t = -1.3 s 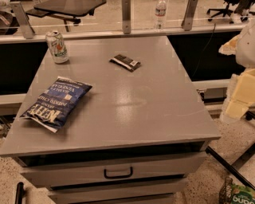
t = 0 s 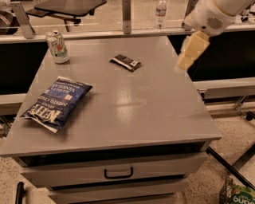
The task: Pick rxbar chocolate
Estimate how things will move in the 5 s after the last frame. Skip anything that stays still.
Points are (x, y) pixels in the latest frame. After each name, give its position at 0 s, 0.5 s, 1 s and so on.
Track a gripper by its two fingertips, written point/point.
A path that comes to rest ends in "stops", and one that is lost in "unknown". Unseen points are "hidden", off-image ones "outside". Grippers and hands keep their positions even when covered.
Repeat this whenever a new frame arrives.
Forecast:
robot gripper: (179, 70)/(186, 22) (160, 59)/(173, 21) (142, 48)/(159, 20) (129, 52)/(149, 29) (124, 56)/(143, 35) (125, 59)/(144, 37) (124, 64)/(142, 40) (121, 67)/(139, 44) (121, 69)/(136, 48) (120, 68)/(133, 52) (121, 66)/(129, 56)

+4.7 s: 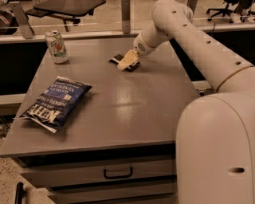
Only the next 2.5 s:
dark chocolate RXBAR: (125, 63) (125, 62) (124, 62) (130, 53) (136, 45) (140, 39)
robot gripper: (120, 68)/(131, 54) (121, 66)/(129, 56) (122, 65)/(128, 57) (128, 56)/(134, 48) (133, 47)/(139, 40) (137, 41)/(143, 34)

